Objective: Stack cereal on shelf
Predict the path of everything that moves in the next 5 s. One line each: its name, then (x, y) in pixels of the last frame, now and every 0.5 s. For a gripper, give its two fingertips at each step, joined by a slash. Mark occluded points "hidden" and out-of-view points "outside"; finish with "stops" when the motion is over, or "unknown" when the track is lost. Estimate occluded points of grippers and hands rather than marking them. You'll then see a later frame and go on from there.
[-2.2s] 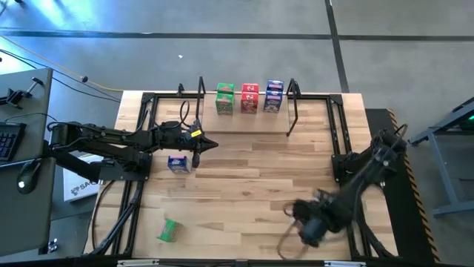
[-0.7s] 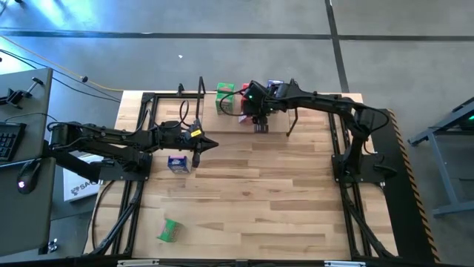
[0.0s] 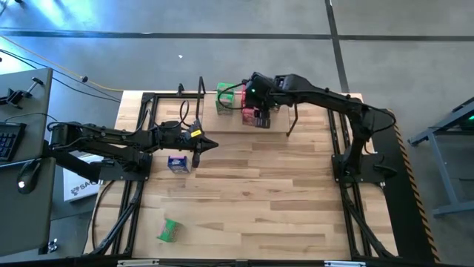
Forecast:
robot's left gripper: (219, 146)/(219, 146) (219, 146)/(219, 146) (219, 146)/(219, 146) (219, 146)/(219, 146) (218, 144)/(218, 144) (221, 133)/(221, 133) (234, 114)/(234, 114) (240, 110)/(240, 110) (242, 110)/(242, 111) (231, 139)/(231, 139) (206, 168)/(208, 172)
robot's right gripper: (255, 111)/(256, 101) (260, 124)/(260, 123) (253, 120)/(253, 120) (261, 118)/(261, 118) (259, 120)/(259, 120) (248, 125)/(248, 125) (251, 122)/(251, 122) (251, 123)/(251, 123) (251, 126)/(251, 126) (248, 146)/(248, 146) (257, 148)/(257, 148)

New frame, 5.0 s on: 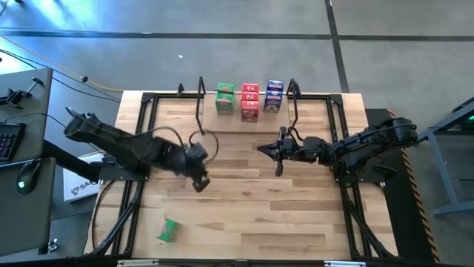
green cereal box: (170, 231) (170, 231) (170, 231) (173, 230) (183, 227) (191, 224) (208, 212) (219, 203) stops
robot's left gripper: (206, 168)/(208, 172) (177, 211)/(187, 218) (157, 234)/(173, 239) (158, 229)/(174, 233) (167, 232)/(183, 236) (165, 233)/(173, 236) (209, 224)/(210, 225) (207, 214)/(207, 214) (205, 207)/(205, 207) (201, 209)/(201, 209) (198, 203)/(198, 203)
robot's right gripper: (257, 148)/(257, 148) (257, 154)/(257, 154) (258, 157)/(258, 157) (257, 160)/(257, 160) (257, 160)/(257, 160) (257, 161)/(257, 161) (257, 163)/(257, 163) (249, 179)/(249, 173) (231, 207)/(232, 192) (223, 211)/(227, 197) (225, 209)/(226, 201)

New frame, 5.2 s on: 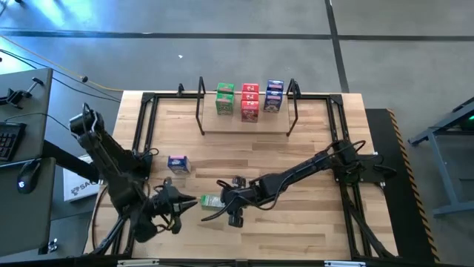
green cereal box: (216, 202) (236, 185) (241, 180) (239, 173) (236, 166) (236, 165) (236, 159) (223, 142) (223, 125) (224, 115) (223, 115)
robot's left gripper: (197, 200)/(197, 203) (201, 184)/(201, 184) (224, 163)/(224, 172) (224, 154)/(225, 168) (224, 158)/(223, 173) (229, 154)/(229, 170) (230, 149)/(230, 159) (219, 133)/(219, 142) (221, 115)/(221, 123) (223, 110)/(223, 117) (225, 106)/(225, 116)
robot's right gripper: (224, 209)/(224, 201) (245, 191)/(244, 183) (248, 186)/(247, 178) (243, 176)/(242, 167) (242, 173)/(241, 165) (242, 173)/(241, 165) (241, 170)/(242, 159) (247, 161)/(248, 148) (251, 158)/(252, 152) stops

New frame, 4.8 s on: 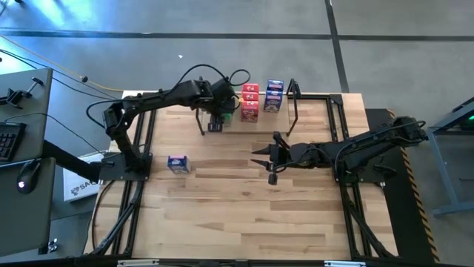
blue cereal box: (179, 165) (179, 165) (179, 165) (179, 165) (179, 165) (179, 165) (179, 165) (179, 165) (179, 165) (180, 164) (192, 164)
robot's left gripper: (224, 108)/(224, 118) (224, 103)/(224, 114) (215, 114)/(215, 115) (219, 110)/(219, 111) (218, 117)/(218, 117) (216, 119)/(216, 119) (218, 113)/(218, 114) (215, 125)/(215, 125) (183, 149)/(184, 154) (174, 153)/(176, 165) (177, 157)/(177, 168)
robot's right gripper: (251, 159)/(252, 154) (251, 159)/(252, 154) (251, 160)/(252, 154) (251, 160)/(252, 155) (251, 160)/(252, 155) (251, 161)/(252, 156) (251, 161)/(252, 156) (252, 162)/(253, 157) (255, 171)/(254, 166) stops

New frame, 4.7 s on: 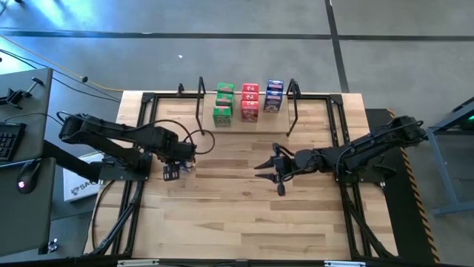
blue cereal box: (181, 164) (200, 163) (219, 163) (238, 162) (241, 161) (237, 159) (236, 159) (236, 159) (236, 159) (237, 159) (244, 155)
robot's left gripper: (174, 155)/(175, 167) (182, 161)/(183, 169) (204, 157)/(204, 162) (234, 157)/(234, 162) (240, 156)/(239, 161) (244, 150)/(244, 160) (238, 152)/(238, 159) (222, 148)/(222, 153) (218, 150)/(219, 153) (208, 146)/(208, 148) (201, 143)/(201, 144)
robot's right gripper: (255, 175)/(254, 170) (255, 173)/(254, 167) (258, 173)/(257, 168) (266, 172)/(266, 167) (268, 172)/(268, 166) (268, 174)/(269, 164) (260, 169)/(261, 155) (244, 168)/(244, 154) (235, 163)/(235, 149) (237, 166)/(237, 155) (237, 166)/(237, 158)

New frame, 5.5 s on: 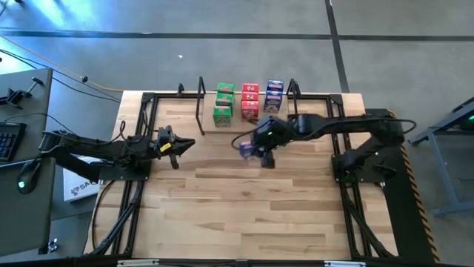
blue cereal box: (251, 151) (270, 116) (270, 115) (270, 113) stops
robot's left gripper: (195, 141)/(195, 142) (194, 141)/(194, 142) (194, 142)/(194, 143) (194, 142)/(194, 143) (194, 142)/(194, 143) (194, 142)/(194, 143) (194, 142)/(194, 143) (194, 142)/(194, 143) (195, 144)/(195, 145) (195, 140)/(195, 140) (190, 132)/(190, 132)
robot's right gripper: (250, 154)/(250, 146) (270, 121)/(271, 112) (269, 117)/(271, 109) (269, 114)/(271, 107) (269, 115)/(273, 105) (275, 109)/(279, 98) (275, 116)/(276, 114) (276, 113)/(276, 112) (277, 119)/(277, 119) (278, 137)/(278, 137) (290, 140)/(290, 140)

